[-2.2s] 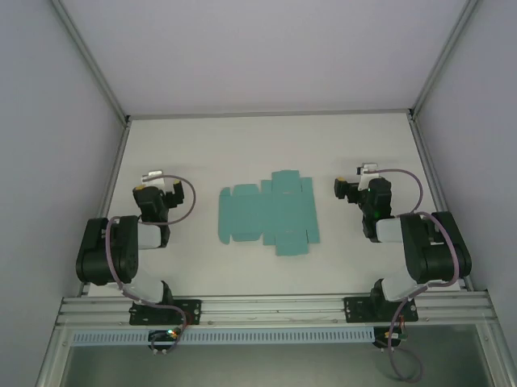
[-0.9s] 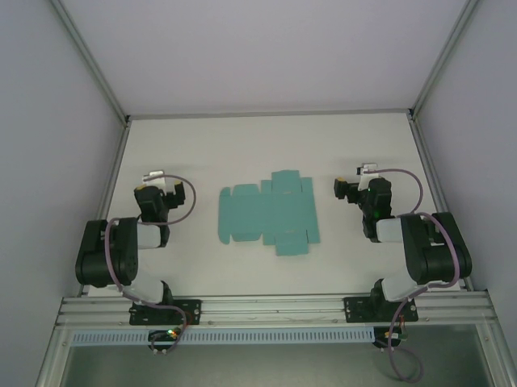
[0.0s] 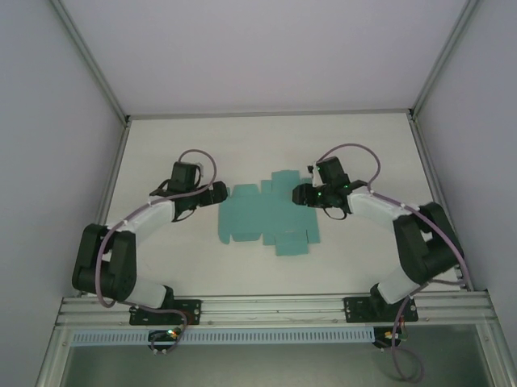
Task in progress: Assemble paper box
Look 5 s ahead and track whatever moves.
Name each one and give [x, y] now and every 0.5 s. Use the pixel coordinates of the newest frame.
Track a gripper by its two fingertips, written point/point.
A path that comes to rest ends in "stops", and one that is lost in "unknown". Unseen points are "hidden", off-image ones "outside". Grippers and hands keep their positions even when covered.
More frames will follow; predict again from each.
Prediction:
teal paper box blank: [270, 213] [267, 206] [267, 195] [268, 184] [273, 169] [273, 164] [267, 179] [261, 202] [262, 210] stops
robot's left gripper: [199, 196]/[223, 190] [215, 209]/[235, 201] [235, 197]/[236, 197] [232, 178]/[233, 178] [231, 166]/[231, 166] [229, 165]/[230, 165] [199, 189]/[219, 180] [186, 198]/[210, 189] [205, 181]/[224, 172] [235, 176]/[248, 169] [247, 173]/[254, 167]
robot's right gripper: [294, 195]/[305, 196] [297, 200]/[304, 202] [296, 197]/[305, 199] [305, 189]/[322, 193] [309, 180]/[321, 183] [312, 178]/[314, 178] [308, 187]/[308, 187] [292, 183]/[292, 183] [278, 179]/[278, 179] stops

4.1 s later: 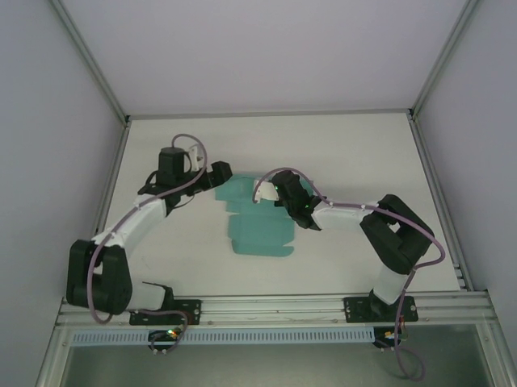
teal paper box blank: [262, 211] [261, 211] [261, 211] [261, 211] [259, 210] [257, 209] [256, 207] [255, 206] [254, 206] stops
robot's left gripper: [215, 177]/[232, 169] [239, 176]/[250, 169] [249, 173]/[253, 169] [248, 175]/[252, 172] [205, 190]/[224, 179] [196, 212]/[217, 200] [224, 200]/[237, 194] [235, 191]/[238, 189] stops
robot's right gripper: [276, 176]/[276, 176] [274, 177]/[274, 177] [277, 179]/[277, 179] [277, 180]/[277, 180] [279, 180]/[279, 180] [279, 178]/[279, 178] [280, 181]/[280, 181] [280, 181]/[280, 181] [280, 181]/[280, 181] [282, 183]/[282, 183] [283, 186]/[283, 186]

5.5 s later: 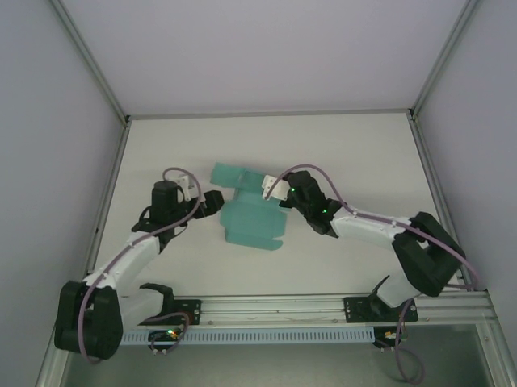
robot's left gripper: [201, 200]/[222, 195] [176, 192]/[195, 179] [205, 180]/[219, 174] [225, 194]/[237, 194] [230, 187]/[243, 192] [237, 186]/[252, 192] [234, 189]/[247, 195] [239, 188]/[247, 192] [239, 189]/[240, 189] [238, 186]/[241, 186] [232, 183]/[240, 185]
robot's right gripper: [279, 176]/[279, 176] [270, 171]/[270, 171] [270, 172]/[270, 172] [271, 172]/[271, 172] [273, 174]/[273, 174] [274, 176]/[274, 176] [271, 179]/[271, 179] [271, 182]/[271, 182] stops

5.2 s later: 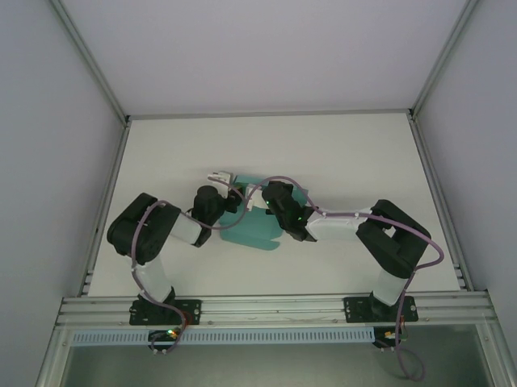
robot's left gripper: [232, 183]/[241, 185] [237, 182]/[238, 182] [241, 184]/[242, 184] [249, 186]/[250, 187] [245, 185]/[249, 186] [247, 182]/[248, 182] [238, 181]/[239, 181] [231, 178]/[232, 178] [234, 182]/[235, 183] [234, 179]/[235, 179] [227, 177]/[228, 177]
robot's right gripper: [269, 184]/[269, 184] [266, 192]/[268, 183] [261, 196]/[276, 167] [250, 170]/[271, 149] [248, 179]/[268, 160] [249, 178]/[269, 161] [261, 183]/[285, 168] [288, 179]/[315, 168] [268, 194]/[290, 181] [271, 181]/[297, 172] [296, 193]/[324, 186]

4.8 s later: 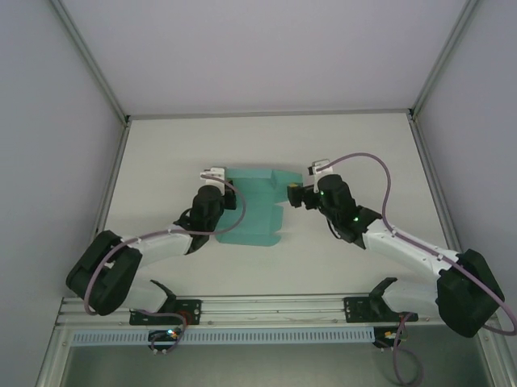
teal paper box blank: [252, 205] [251, 202] [247, 207] [249, 205] [248, 205] [243, 207] [237, 205] [234, 205] [233, 204] [233, 199] [233, 196]
robot's left gripper: [229, 179]/[230, 179] [228, 176]/[229, 176] [227, 179]/[228, 179] [226, 179]/[227, 179] [223, 178]/[224, 178] [223, 178]/[224, 178] [215, 179]/[217, 179] [213, 183]/[214, 183] [209, 181]/[210, 181] [203, 178]/[204, 178] [203, 174]/[204, 174]
robot's right gripper: [292, 184]/[321, 177] [287, 192]/[314, 185] [267, 189]/[292, 176] [288, 188]/[316, 178] [307, 179]/[332, 174] [272, 188]/[288, 178] [254, 186]/[266, 179] [249, 190]/[261, 183] [249, 184]/[263, 181] [269, 198]/[285, 194] [260, 196]/[260, 196]

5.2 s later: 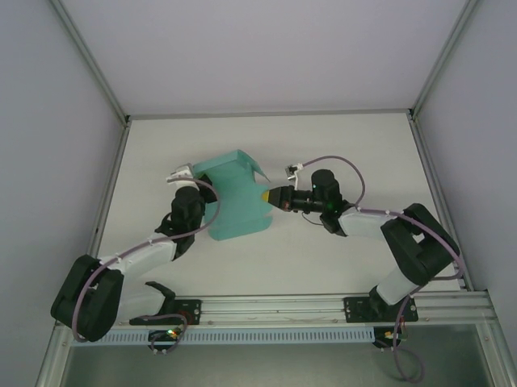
teal paper box blank: [233, 194] [236, 198] [238, 202] [238, 203] [245, 199] [261, 194] [269, 191] [271, 192] [273, 191] [273, 192] [278, 188]
robot's left gripper: [203, 173]/[204, 173] [203, 171]/[204, 171] [214, 176]/[215, 176] [216, 174]/[217, 174] [221, 173]/[222, 173] [232, 172]/[234, 172] [241, 173]/[242, 173] [242, 175]/[243, 175] [245, 174]/[246, 174] stops
robot's right gripper: [262, 195]/[262, 195] [269, 184]/[276, 186] [286, 173]/[304, 168] [259, 193]/[269, 183] [258, 183]/[268, 175] [276, 166]/[278, 166] [285, 164]/[286, 164] [286, 168]/[288, 168] [286, 165]/[294, 164] [285, 164]/[290, 162] [292, 161]/[294, 161]

